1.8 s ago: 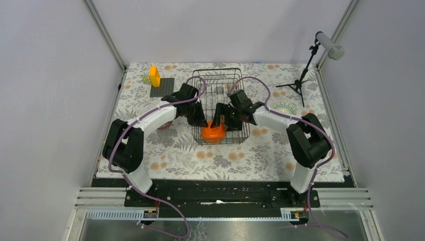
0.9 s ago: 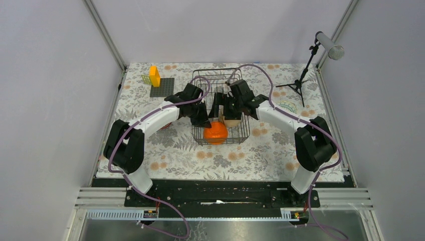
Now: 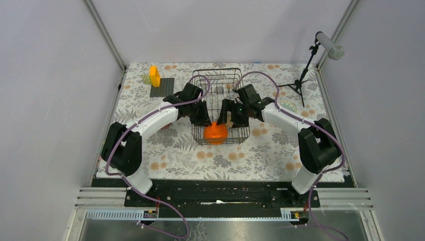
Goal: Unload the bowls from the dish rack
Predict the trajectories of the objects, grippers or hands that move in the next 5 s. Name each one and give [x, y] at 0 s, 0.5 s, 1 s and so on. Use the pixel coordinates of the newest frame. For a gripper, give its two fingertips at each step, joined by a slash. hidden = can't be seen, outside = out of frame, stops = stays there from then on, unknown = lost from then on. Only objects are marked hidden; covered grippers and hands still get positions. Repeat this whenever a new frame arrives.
orange bowl with white inside: [215, 132] [216, 132] [217, 132] [217, 131] [216, 127] [215, 116] [206, 102] [199, 93] [194, 95] [187, 99] [163, 125]
robot's left gripper: [208, 125]/[211, 124] [210, 128]/[212, 127] [211, 128]/[212, 127] [210, 127]/[211, 127] [210, 117]/[212, 116] [194, 106]/[208, 101] [181, 102]/[190, 90] [191, 91]/[191, 83] [194, 86]/[194, 85] [196, 89]/[196, 89] [172, 119]/[172, 119]
robot's right gripper: [217, 124]/[232, 126] [218, 126]/[232, 129] [216, 129]/[229, 133] [216, 128]/[228, 132] [217, 120]/[227, 123] [217, 112]/[228, 113] [212, 96]/[220, 100] [208, 87]/[211, 93] [208, 87]/[210, 93] [209, 90]/[214, 98] [217, 97]/[229, 102]

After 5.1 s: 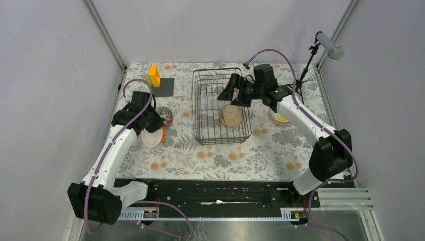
beige bowl: [231, 115] [231, 115] [231, 115] [231, 115] [230, 116] [223, 119] [220, 120] [219, 120] [217, 120] [214, 120] [210, 121]
robot's left gripper: [163, 125]/[163, 125] [155, 140]/[155, 140] [156, 136]/[157, 135] [155, 131]/[161, 126] [174, 116]/[180, 112] [189, 114]/[195, 109] [202, 106]/[213, 101] [205, 111]/[213, 108] [205, 105]/[212, 102] [187, 108]/[201, 104] [183, 115]/[198, 110]
robot's right gripper: [218, 98]/[231, 103] [221, 100]/[235, 104] [225, 104]/[239, 106] [223, 105]/[236, 104] [228, 108]/[238, 106] [225, 113]/[232, 112] [220, 115]/[231, 115] [220, 114]/[231, 117] [219, 114]/[228, 116] [214, 114]/[222, 115] [212, 114]/[220, 114]

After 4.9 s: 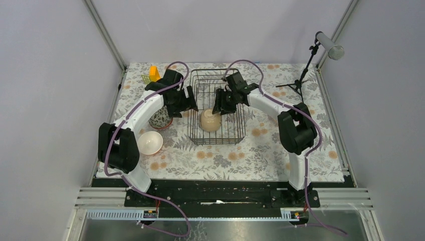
beige bowl: [210, 120] [209, 121] [208, 122] [207, 121] [208, 120] [209, 118] [209, 117] [211, 103] [211, 90] [212, 84] [211, 84]
robot's left gripper: [181, 116]/[197, 110] [189, 117]/[202, 112] [192, 122]/[200, 118] [193, 122]/[200, 119] [193, 122]/[200, 119] [190, 123]/[201, 118] [187, 109]/[200, 103] [186, 103]/[200, 93] [196, 91]/[203, 77] [198, 84]/[202, 70] [196, 91]/[200, 76]
robot's right gripper: [213, 113]/[220, 114] [208, 117]/[221, 118] [207, 118]/[220, 123] [206, 117]/[219, 123] [206, 115]/[217, 122] [209, 112]/[218, 116] [210, 112]/[220, 117] [213, 98]/[222, 104] [217, 83]/[221, 92] [220, 77]/[222, 86] [219, 80]/[223, 88]

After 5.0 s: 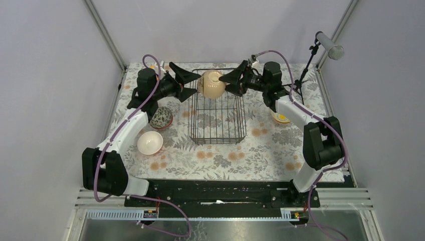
beige bowl: [211, 85] [209, 79] [208, 86] [206, 92] [208, 100] [220, 107] [223, 113] [226, 119] [228, 123] [231, 125] [234, 126]
robot's left gripper: [196, 89]/[200, 75] [206, 74]/[205, 68] [208, 69]/[207, 66] [210, 73]/[210, 73] [208, 92]/[208, 91] [236, 109]/[237, 110] [228, 139]/[228, 140] [226, 144]/[226, 145] [228, 142]/[228, 142] [228, 140]/[228, 141] [231, 121]/[231, 140]
robot's right gripper: [219, 79]/[222, 87] [219, 74]/[218, 83] [220, 71]/[217, 81] [220, 77]/[219, 88] [228, 89]/[238, 100] [239, 88]/[252, 96] [240, 94]/[248, 97] [224, 108]/[234, 107] [228, 115]/[236, 112] [232, 117]/[236, 115] [242, 116]/[242, 116]

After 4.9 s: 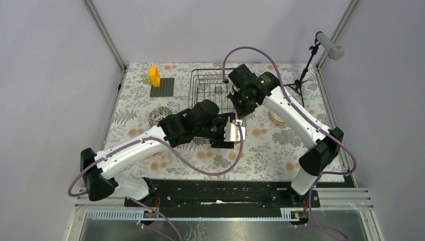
beige bowl: [232, 126] [248, 124] [257, 125] stops
robot's left gripper: [232, 124]/[231, 141] [208, 98]/[225, 113] [178, 103]/[198, 103] [157, 115]/[176, 108] [153, 119]/[172, 112] [150, 121]/[170, 115] [141, 124]/[161, 119] [146, 125]/[164, 122] [148, 117]/[166, 116] [149, 115]/[166, 114] unknown
robot's right gripper: [240, 117]/[240, 117] [264, 117]/[264, 117] [272, 129]/[272, 129] [269, 131]/[269, 131] [262, 123]/[270, 127] [266, 115]/[284, 119] [275, 118]/[294, 120] stops

